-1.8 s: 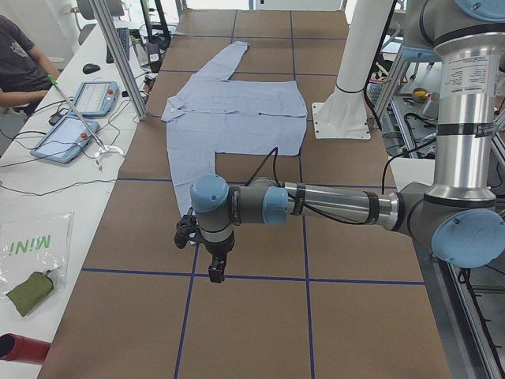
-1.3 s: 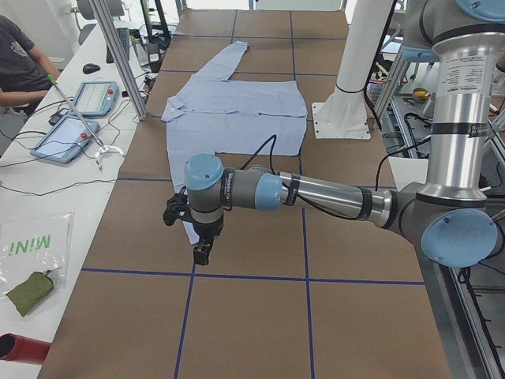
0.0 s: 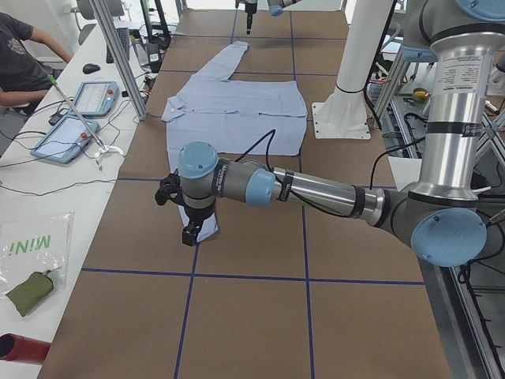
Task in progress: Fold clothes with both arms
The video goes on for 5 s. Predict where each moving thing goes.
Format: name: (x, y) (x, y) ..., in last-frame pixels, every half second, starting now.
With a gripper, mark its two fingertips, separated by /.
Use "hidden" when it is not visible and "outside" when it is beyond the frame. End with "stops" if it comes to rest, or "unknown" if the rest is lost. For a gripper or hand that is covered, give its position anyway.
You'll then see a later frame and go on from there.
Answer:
robot's right gripper: (249, 35)/(249, 29) (246, 42)/(246, 36) (246, 45)/(246, 40) stops

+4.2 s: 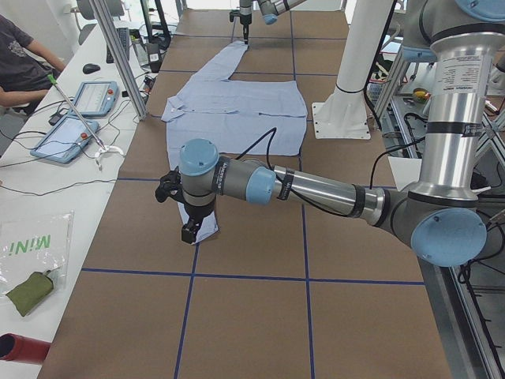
robot's right gripper: (247, 45)/(247, 42) (247, 44)/(248, 42) (247, 45)/(247, 42) (247, 44)/(247, 44) (245, 43)/(245, 43) (243, 34)/(243, 34) (234, 29)/(234, 29) (217, 34)/(217, 34) (210, 45)/(210, 45) (210, 58)/(210, 58) (212, 74)/(212, 74)

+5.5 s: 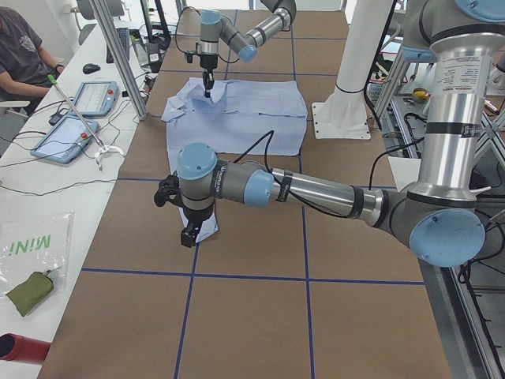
robot's left gripper: (192, 243)/(206, 219) (191, 248)/(204, 223) (189, 247)/(202, 222) (189, 243)/(199, 219) (201, 240)/(203, 216) (210, 234)/(207, 213) (211, 236)/(208, 220) (210, 236)/(209, 225) (209, 235)/(207, 227) (208, 231)/(208, 231) (206, 218)/(206, 218)
robot's right gripper: (208, 96)/(208, 96) (214, 119)/(214, 118) (219, 125)/(215, 116) (217, 106)/(216, 97) (221, 86)/(221, 76) (227, 71)/(226, 62) (229, 68)/(228, 59) stops

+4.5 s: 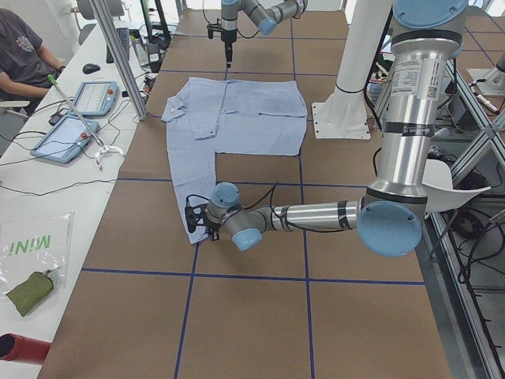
light blue long-sleeved shirt: (224, 131) (225, 129) (226, 127) (228, 124) (231, 120) (232, 117) stops
robot's left gripper: (208, 231)/(208, 231) (206, 218)/(206, 218) (198, 179)/(198, 178) (189, 121)/(189, 121) (193, 82)/(193, 82) (197, 68)/(197, 67) (204, 66)/(204, 66) (215, 77)/(215, 77) (232, 80)/(231, 76) (236, 87)/(234, 70) (236, 101)/(235, 84)
robot's right gripper: (229, 68)/(228, 59) (230, 67)/(229, 58) (233, 61)/(232, 52) (241, 50)/(239, 40) (244, 37)/(241, 28) (244, 32)/(242, 23) (244, 32)/(242, 23) (243, 32)/(241, 24) (242, 32)/(241, 24) (242, 34)/(241, 26) (247, 48)/(246, 41)

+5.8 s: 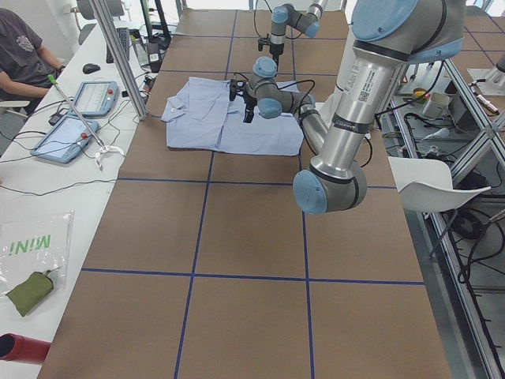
robot's left gripper: (245, 122)/(246, 105) (247, 124)/(248, 107) (247, 124)/(248, 107) (247, 124)/(248, 107) (247, 124)/(248, 107) (247, 124)/(248, 107) (247, 128)/(248, 110) (259, 146)/(259, 129) (282, 151)/(280, 137) (290, 152)/(289, 141) (290, 156)/(288, 146)
robot's right gripper: (275, 78)/(275, 70) (286, 84)/(286, 76) (289, 85)/(288, 79) (290, 85)/(290, 81) (292, 86)/(291, 82) (293, 86)/(293, 82) (293, 84)/(293, 84) (291, 83)/(291, 83) (288, 79)/(288, 79) stops

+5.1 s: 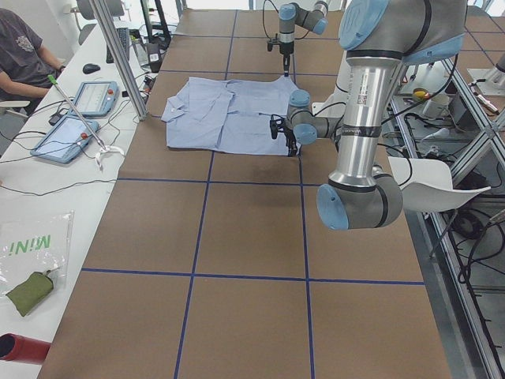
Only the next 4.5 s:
light blue long-sleeved shirt: (235, 117) (235, 117) (235, 117) (235, 117) (233, 116) (232, 116) (233, 113) (237, 110) (244, 109) (251, 108)
robot's left gripper: (290, 156)/(288, 146) (291, 157)/(289, 148) (292, 157)/(291, 150) (291, 152)/(291, 151) (290, 154)/(290, 154) (289, 151)/(289, 151) (290, 136)/(290, 136) (296, 131)/(296, 130) (302, 124)/(302, 123) (316, 105)/(316, 105)
robot's right gripper: (287, 77)/(287, 77) (286, 76)/(286, 76) (285, 75)/(285, 75) (285, 75)/(285, 75) (283, 73)/(283, 73) (280, 70)/(280, 70) (280, 68)/(280, 68) (283, 59)/(283, 59) (287, 50)/(287, 50) (297, 41)/(297, 41)

